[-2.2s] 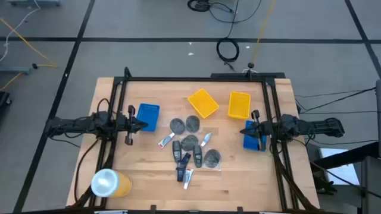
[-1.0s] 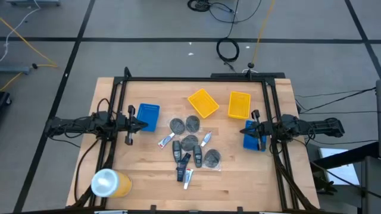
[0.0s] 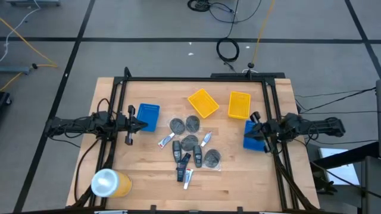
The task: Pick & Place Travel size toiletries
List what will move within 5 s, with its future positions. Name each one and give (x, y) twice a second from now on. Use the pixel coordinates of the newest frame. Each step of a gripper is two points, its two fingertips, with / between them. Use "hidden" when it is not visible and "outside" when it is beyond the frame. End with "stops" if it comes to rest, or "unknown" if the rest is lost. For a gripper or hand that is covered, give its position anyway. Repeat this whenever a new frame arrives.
plastic-wrapped dark round pad: (212, 159) (212, 159) (212, 159) (212, 159) (212, 159) (212, 159) (212, 159) (212, 158) (212, 157) (213, 154) (218, 150)
robot's right gripper: (244, 137)/(244, 137) (230, 138)/(230, 138) (219, 148)/(219, 148) (208, 159)/(207, 155) (206, 156)/(205, 151) (205, 157)/(204, 153) (206, 156)/(205, 153) (214, 167)/(212, 163) (212, 171)/(208, 160) (211, 162)/(211, 157) (216, 156)/(216, 156)

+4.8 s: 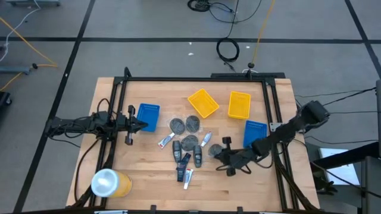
plastic-wrapped dark round pad: (215, 152) (224, 147) (246, 139) (249, 138) (251, 134) (251, 136) (251, 140) (248, 136) (245, 134) (246, 135) (249, 136)
robot's right gripper: (214, 158)/(214, 157) (226, 148)/(226, 148) (248, 134)/(248, 134) (247, 136)/(247, 136) (252, 130)/(252, 130) (250, 132)/(250, 132) (249, 134)/(249, 134) (250, 134)/(250, 134) (249, 129)/(249, 129) (249, 132)/(249, 132) (250, 134)/(251, 134)

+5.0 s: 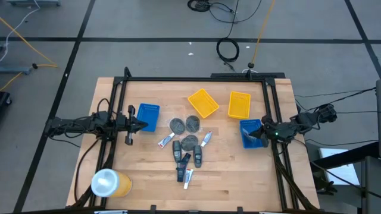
small white toothpaste tube: (206, 139) (206, 139) (206, 139) (206, 139) (206, 139) (206, 139) (206, 139) (206, 139) (205, 139) (205, 139) (219, 114)
robot's right gripper: (250, 134)/(250, 134) (252, 130)/(252, 128) (251, 129)/(251, 128) (245, 141)/(246, 137) (248, 137)/(250, 134) (245, 136)/(246, 136) (247, 135)/(247, 135) (222, 140)/(222, 139) (210, 140)/(208, 132) (206, 140)/(204, 136) (226, 116)/(226, 115)

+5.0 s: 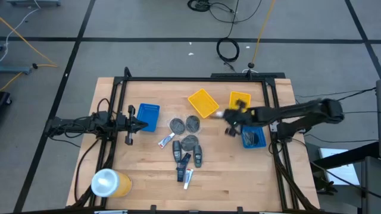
small white toothpaste tube: (219, 114) (234, 102) (235, 105) stops
dark gray bottle: (198, 156) (198, 156) (198, 156) (198, 156) (198, 156) (198, 156) (201, 154) (203, 140) (203, 124) (203, 108) (203, 105)
robot's right gripper: (226, 116)/(226, 115) (234, 104)/(235, 103) (235, 104)/(237, 103) (228, 105)/(233, 101) (206, 148)/(205, 140) (197, 155)/(199, 141) (196, 156)/(201, 143) (205, 155)/(207, 145) (196, 126)/(199, 119) (197, 102)/(202, 99) (197, 102)/(203, 98)

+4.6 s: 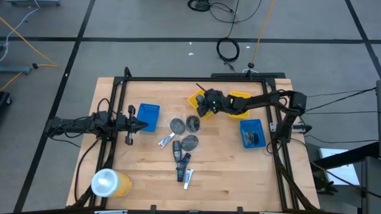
robot's left gripper: (149, 124)/(149, 125) (149, 124)/(149, 125) (149, 124)/(149, 125) (149, 124)/(149, 125) (149, 124)/(149, 125) (149, 124)/(149, 125) (148, 123)/(148, 123) (148, 117)/(148, 117) (156, 123)/(156, 123) (160, 126)/(165, 134) (160, 134)/(166, 139)
robot's right gripper: (197, 102)/(202, 98) (196, 101)/(202, 96) (191, 136)/(192, 127) (197, 150)/(197, 140) (197, 144)/(198, 134) (197, 140)/(199, 132) (192, 141)/(191, 133) (195, 137)/(194, 130) (196, 139)/(195, 133) (200, 135)/(200, 129) (209, 127)/(210, 122)

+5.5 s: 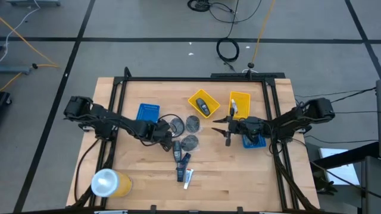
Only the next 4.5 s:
blue and white toothpaste tube: hidden hidden (177, 140) (180, 143) (186, 147) (190, 150) hidden hidden hidden hidden
robot's left gripper: (163, 132)/(169, 139) (166, 139)/(170, 144) (167, 139)/(167, 139) (186, 147)/(186, 147) (192, 149)/(192, 149) (192, 148)/(192, 149) (192, 141)/(191, 147) (185, 127)/(188, 138) stops
robot's right gripper: (212, 126)/(213, 121) (212, 126)/(213, 121) (211, 135)/(210, 130) (198, 150)/(195, 139) (193, 152)/(190, 144) (191, 149)/(190, 147) (196, 146)/(195, 143) (229, 107)/(231, 105) (241, 100)/(243, 99) (239, 101)/(245, 98)

